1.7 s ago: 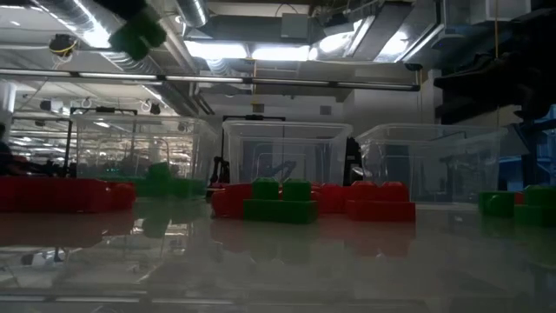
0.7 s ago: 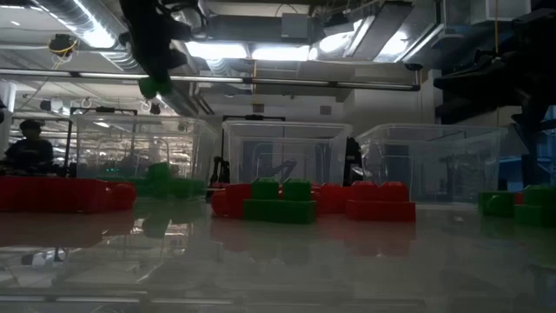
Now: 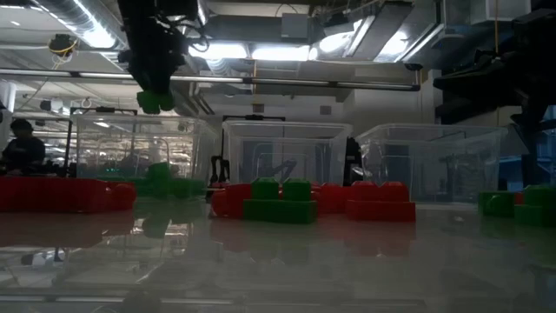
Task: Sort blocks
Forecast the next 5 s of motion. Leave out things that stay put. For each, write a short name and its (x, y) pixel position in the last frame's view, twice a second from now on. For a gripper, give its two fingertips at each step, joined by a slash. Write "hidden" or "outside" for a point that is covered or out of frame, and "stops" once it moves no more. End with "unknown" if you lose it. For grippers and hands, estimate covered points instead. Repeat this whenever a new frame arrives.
green block: (156, 101) (159, 144) (162, 178) stops
robot's left gripper: (155, 101)/(164, 105) (160, 104)/(168, 105) (162, 84)/(166, 78) (72, 60)/(74, 41) outside outside outside outside outside outside outside

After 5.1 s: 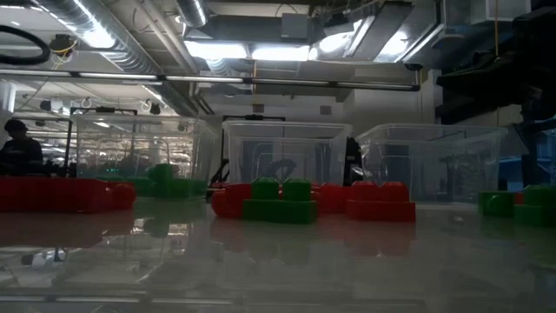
green block: hidden hidden hidden hidden hidden hidden hidden hidden (156, 94) (159, 151) (177, 175)
robot's left gripper: outside outside outside outside outside outside outside (146, 77)/(152, 71) (161, 92)/(170, 95) (157, 104)/(170, 107) (156, 92)/(164, 85)
robot's right gripper: (438, 84)/(437, 83) (438, 84)/(437, 83) (435, 99)/(434, 98) (434, 106)/(433, 105) (434, 106)/(433, 105) (434, 106)/(433, 105) (434, 105)/(433, 105) (434, 105)/(433, 104) (429, 107)/(428, 106) stops

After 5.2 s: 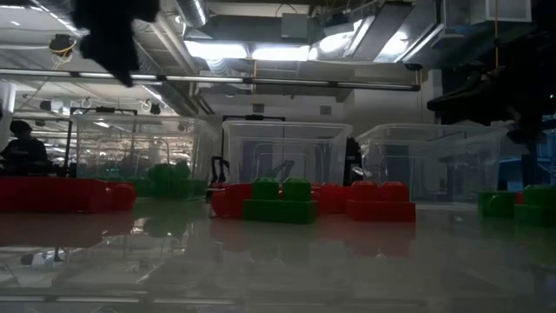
robot's left gripper: (132, 87)/(138, 74) outside outside outside outside outside outside outside outside outside (129, 109)/(138, 101)

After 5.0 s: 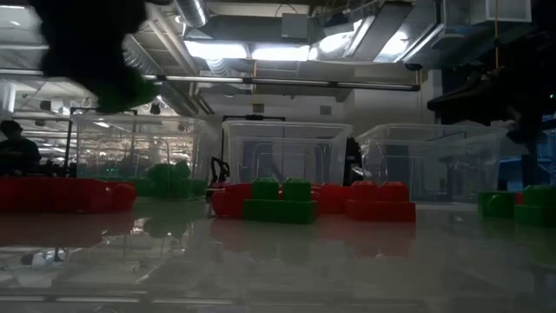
green block: (126, 91) (169, 97) (135, 170) (127, 172) (119, 174) (114, 175) stops
green block: (280, 202) (280, 202) (280, 202) (280, 202) (280, 202) (280, 202) (280, 202) (280, 202) (280, 202) (281, 201) (276, 189)
red block: (381, 203) (381, 203) (381, 203) (381, 203) (381, 203) (381, 203) (381, 203) (381, 203) (383, 203) (394, 203) (402, 203)
robot's left gripper: (129, 109)/(138, 101) (168, 107)/(176, 107) (166, 114)/(180, 114) (183, 82)/(191, 70) (170, 72)/(168, 51) (144, 98)/(137, 78) (146, 113)/(142, 95) stops
robot's right gripper: (428, 106)/(427, 105) (428, 99)/(427, 98) (427, 98)/(427, 97) (434, 60)/(421, 58) (384, 53)/(358, 54) (320, 99)/(299, 98) (294, 182)/(288, 177) (288, 194)/(283, 186) (289, 193)/(284, 183) (276, 216)/(274, 203) (278, 179)/(274, 172)

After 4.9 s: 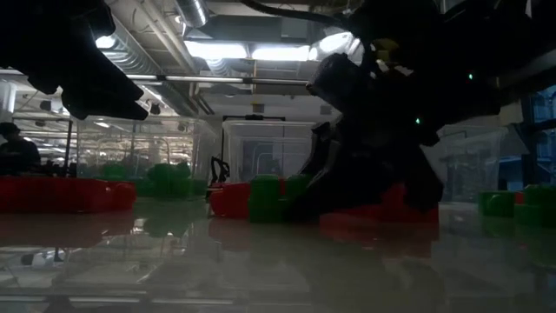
green block: (281, 200) (254, 145) (227, 91) (201, 68) (185, 93) (182, 158) (181, 173) stops
robot's left gripper: (146, 114)/(142, 97) (146, 114)/(141, 97) (145, 115)/(141, 98) (144, 118)/(139, 102) (143, 118)/(139, 102) (143, 119)/(138, 102) (142, 121)/(137, 106) (165, 104)/(164, 90) (176, 92)/(176, 79) stops
robot's right gripper: (280, 204)/(276, 194) (271, 82)/(271, 82) (242, 60)/(247, 60) (198, 69)/(205, 67) (180, 90)/(192, 87) (192, 76)/(203, 71) (318, 18)/(306, 16) (469, 65)/(431, 62) outside/(518, 158) outside/(518, 200) outside/(531, 219)

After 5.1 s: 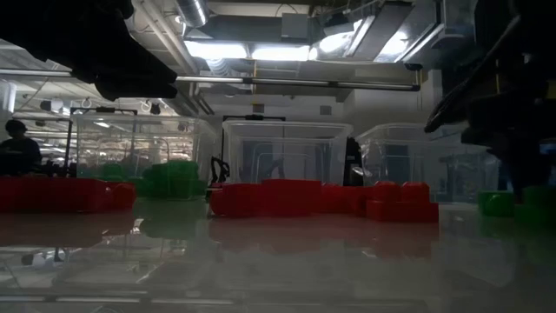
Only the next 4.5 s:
green block: (539, 206) (431, 96) (333, 88) (236, 80) (196, 104) (168, 169) (154, 178) stops
robot's left gripper: (176, 93)/(176, 80) (176, 93)/(176, 80) (176, 93)/(176, 80) (175, 95)/(175, 82) (173, 99)/(173, 86) (171, 99)/(170, 85) (171, 99)/(170, 84) (194, 104)/(194, 90) (216, 113)/(219, 103) (217, 113)/(220, 104)
robot's right gripper: outside/(526, 215) (415, 101)/(398, 99) (254, 38)/(256, 36) (210, 66)/(216, 64) (187, 79)/(195, 77) (190, 81)/(203, 76) (251, 24)/(248, 21) (394, 58)/(369, 56) (486, 153)/(472, 145) (503, 198)/(492, 187)

